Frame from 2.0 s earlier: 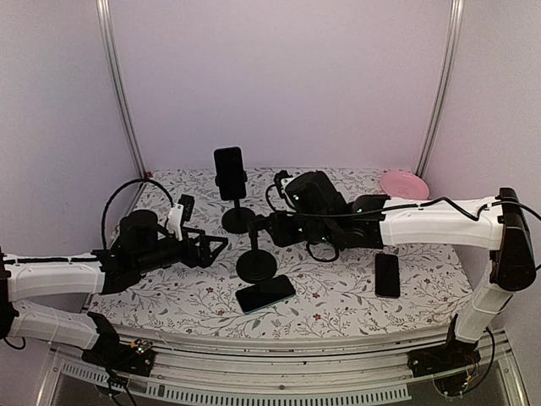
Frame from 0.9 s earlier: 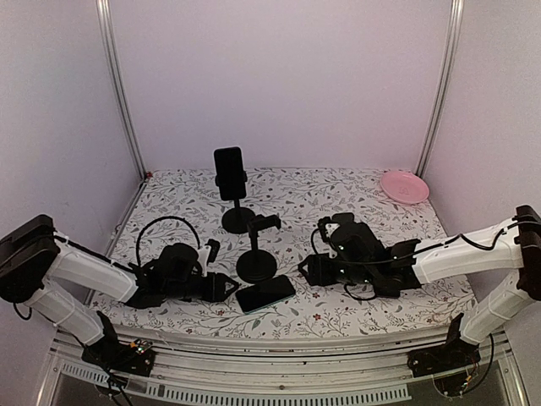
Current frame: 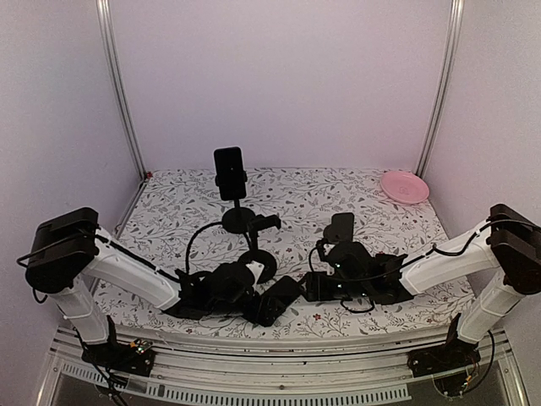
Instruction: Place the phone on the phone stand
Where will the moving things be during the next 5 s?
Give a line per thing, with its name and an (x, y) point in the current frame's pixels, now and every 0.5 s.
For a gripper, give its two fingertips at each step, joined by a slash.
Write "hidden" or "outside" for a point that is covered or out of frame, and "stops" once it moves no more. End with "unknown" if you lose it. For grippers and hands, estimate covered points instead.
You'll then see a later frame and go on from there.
black phone with teal edge: (273, 299) (277, 299) (270, 304) (258, 314) (261, 314) (268, 311) (270, 309) (275, 308) (281, 273) (260, 229) (264, 211)
robot's left gripper: (259, 297)/(285, 310) (261, 295)/(286, 313) (259, 301)/(279, 317) (244, 307)/(263, 326) (248, 306)/(264, 327) (253, 303)/(269, 326) (256, 300)/(272, 324) (246, 287)/(269, 316) (214, 255)/(233, 273) (224, 225)/(237, 234) (225, 208)/(227, 210)
robot's right gripper: (297, 286)/(316, 285) (304, 271)/(325, 271) (303, 278)/(325, 276) (290, 286)/(309, 284) (286, 295)/(300, 296) (281, 296)/(288, 298) (283, 300)/(285, 301) (291, 299)/(291, 299) (305, 256)/(305, 256) (281, 230)/(281, 230) (287, 219)/(286, 220)

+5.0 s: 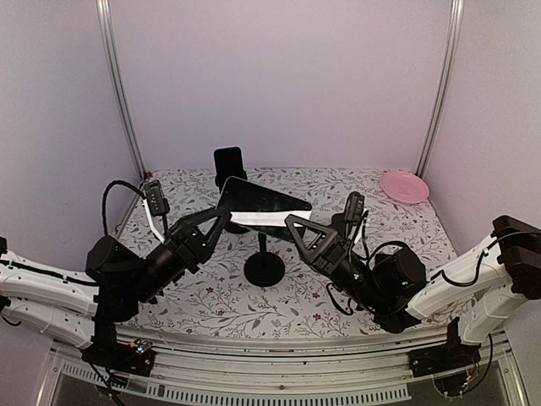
black phone with teal edge: (265, 210) (264, 210) (248, 212) (263, 250) (271, 259) (270, 244) (261, 237) (259, 235) (244, 225) (230, 216) (226, 219)
robot's left gripper: (225, 207)/(228, 210) (235, 210)/(235, 210) (217, 206)/(217, 207) (240, 240)/(240, 241) (249, 246)/(249, 247) (252, 228)/(248, 234) (253, 215)/(252, 217) (259, 219)/(259, 219) (243, 205)/(244, 206) (230, 206)/(231, 206) (225, 203)/(226, 204)
robot's right gripper: (287, 219)/(286, 220) (288, 215)/(286, 217) (312, 238)/(314, 237) (303, 277)/(306, 260) (291, 293)/(291, 280) (284, 274)/(284, 273) (271, 267)/(271, 266) (268, 265)/(268, 264) (287, 245)/(306, 237) (297, 225)/(310, 215) (288, 225)/(296, 218)

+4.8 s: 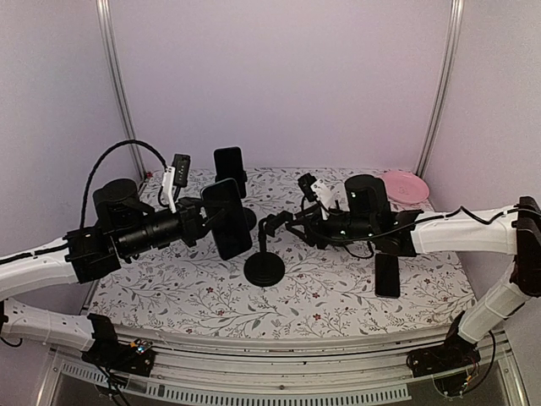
black phone with teal edge: (227, 219) (225, 218) (230, 221) (263, 226) (282, 232) (285, 234) (283, 230) (278, 231) (272, 229) stops
black clamp phone stand with round base: (266, 251) (266, 251) (266, 250) (260, 261) (260, 271) (255, 278) (256, 280) (265, 273) (271, 264) (270, 258) (270, 259)
robot's left gripper: (228, 205)/(228, 205) (225, 204)/(226, 204) (231, 208)/(232, 208) (263, 214)/(263, 214) (284, 218)/(284, 219) (289, 220)/(288, 221) (283, 214)/(282, 215) (283, 219)/(283, 219) (270, 214)/(271, 214) (268, 211)/(268, 212) (270, 215)/(271, 215)
robot's right gripper: (287, 226)/(296, 217) (287, 219)/(294, 213) (289, 216)/(290, 214) (281, 228)/(283, 227) (283, 230)/(284, 229) (276, 231)/(277, 230) (276, 236)/(277, 235) (285, 231)/(287, 230) (287, 227)/(289, 226) (285, 226)/(288, 225) (283, 232)/(296, 226)

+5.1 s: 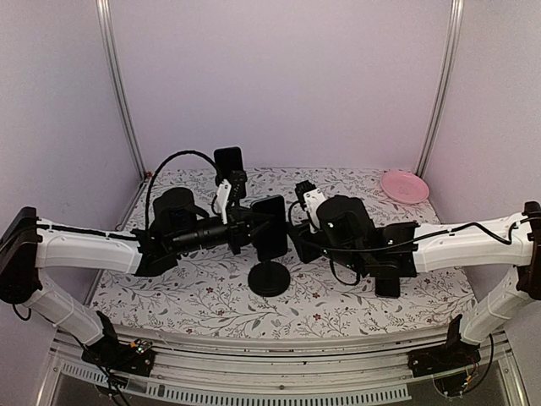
black phone with teal edge: (270, 228) (272, 225) (270, 223) (269, 222) (271, 220) (275, 213) (261, 205) (223, 200) (192, 192) stops
black clamp phone stand with round base: (270, 259) (268, 255) (265, 252) (266, 250) (270, 247) (273, 242) (262, 235) (227, 233) (199, 225) (197, 219) (198, 219)
robot's left gripper: (271, 216)/(271, 217) (274, 215)/(274, 215) (271, 212)/(272, 213) (271, 212)/(271, 213) (274, 211)/(274, 212) (277, 203)/(277, 204) (269, 195)/(269, 195) (220, 193)/(220, 193) (190, 181)/(190, 182) (190, 174)/(191, 178) (186, 167)/(191, 181)
robot's right gripper: (284, 233)/(298, 227) (279, 251)/(290, 241) (293, 242)/(307, 232) (296, 249)/(310, 238) (297, 256)/(314, 244) (298, 249)/(316, 238) (296, 245)/(315, 234) (298, 244)/(317, 234) (302, 242)/(320, 231) (303, 248)/(322, 237) (303, 248)/(322, 237)

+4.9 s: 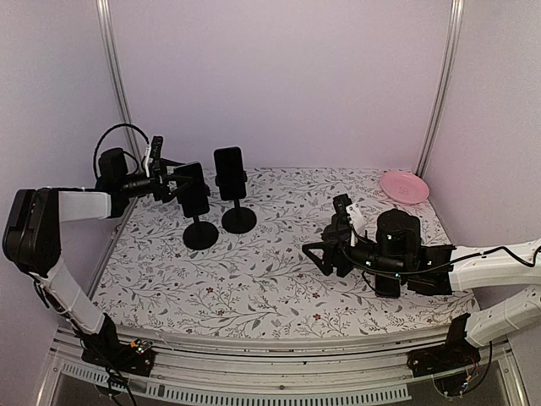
black phone: (387, 276) (387, 276) (387, 276) (387, 276) (387, 276) (387, 276) (387, 276) (383, 273) (372, 271) (357, 238) (345, 221)
robot's left gripper: (187, 168)/(191, 181) (177, 155)/(186, 166) (149, 150)/(167, 144) (148, 160)/(171, 155) (195, 202)/(220, 210) (198, 226)/(223, 234) (199, 225)/(223, 233) (199, 226)/(224, 233) (199, 226)/(224, 234) (200, 227)/(226, 234) (204, 226)/(230, 234)
robot's right gripper: (303, 248)/(322, 237) (304, 247)/(325, 237) (319, 225)/(345, 220) (347, 203)/(373, 206) (345, 221)/(371, 223) (356, 247)/(384, 250) (371, 258)/(400, 264) (370, 261)/(393, 264) (357, 259)/(380, 261) (342, 223)/(367, 224) (331, 200)/(356, 199)

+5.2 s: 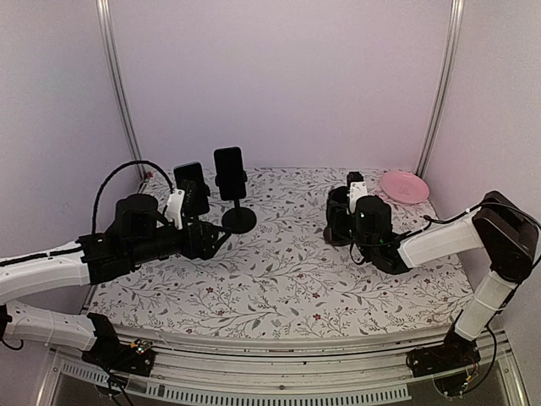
robot's right gripper: (330, 200)/(354, 198) (331, 203)/(354, 201) (333, 201)/(357, 201) (332, 200)/(356, 201) (333, 204)/(356, 205) (333, 206)/(357, 206) (333, 202)/(357, 202) (329, 197)/(356, 197) (329, 200)/(359, 200) (330, 197)/(361, 200) (329, 212)/(359, 215)

